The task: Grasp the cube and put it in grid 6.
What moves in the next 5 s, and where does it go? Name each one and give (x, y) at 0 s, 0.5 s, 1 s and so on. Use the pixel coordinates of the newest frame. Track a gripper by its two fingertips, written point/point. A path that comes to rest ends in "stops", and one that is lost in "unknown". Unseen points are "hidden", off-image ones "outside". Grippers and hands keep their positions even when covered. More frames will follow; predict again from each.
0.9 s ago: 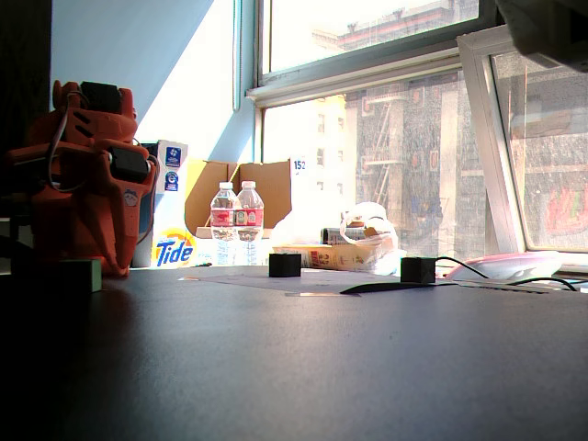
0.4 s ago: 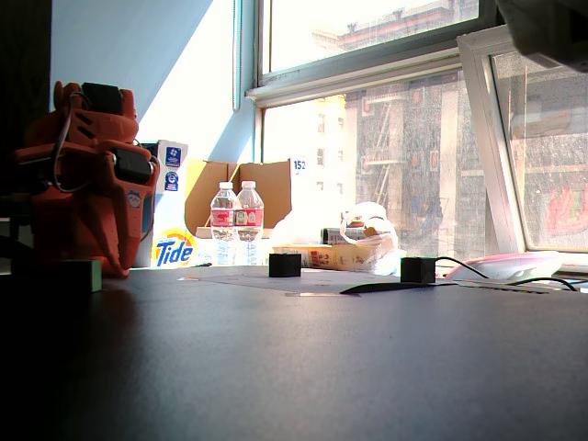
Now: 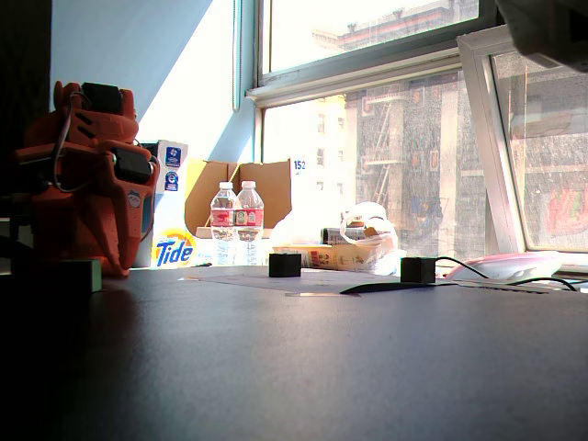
green cube: (80, 276) (80, 276) (80, 276) (80, 276) (80, 276) (80, 276) (127, 259) (205, 232) (267, 219) (265, 258) (270, 271)
orange robot gripper: (122, 276)/(127, 270) (122, 276)/(127, 270) (120, 234)/(124, 231) (104, 219)/(106, 217) (75, 244)/(73, 242) (80, 272)/(79, 274) (126, 267)/(133, 270) (197, 241)/(218, 242) (254, 229)/(285, 228) (252, 259)/(289, 259) (243, 235)/(303, 224)

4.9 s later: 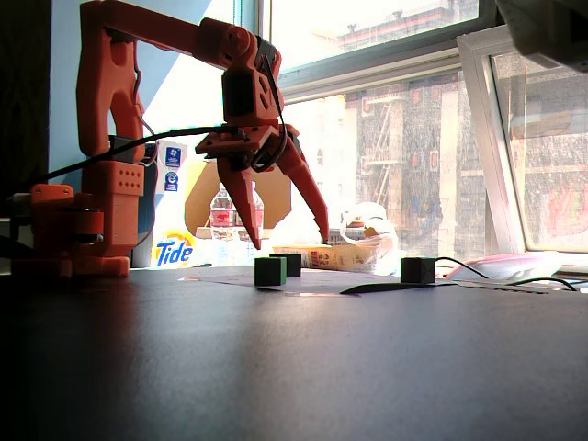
orange robot gripper: (258, 249)/(326, 243) (182, 180)/(212, 150) (153, 241)/(158, 233) (145, 249)/(150, 243) stops

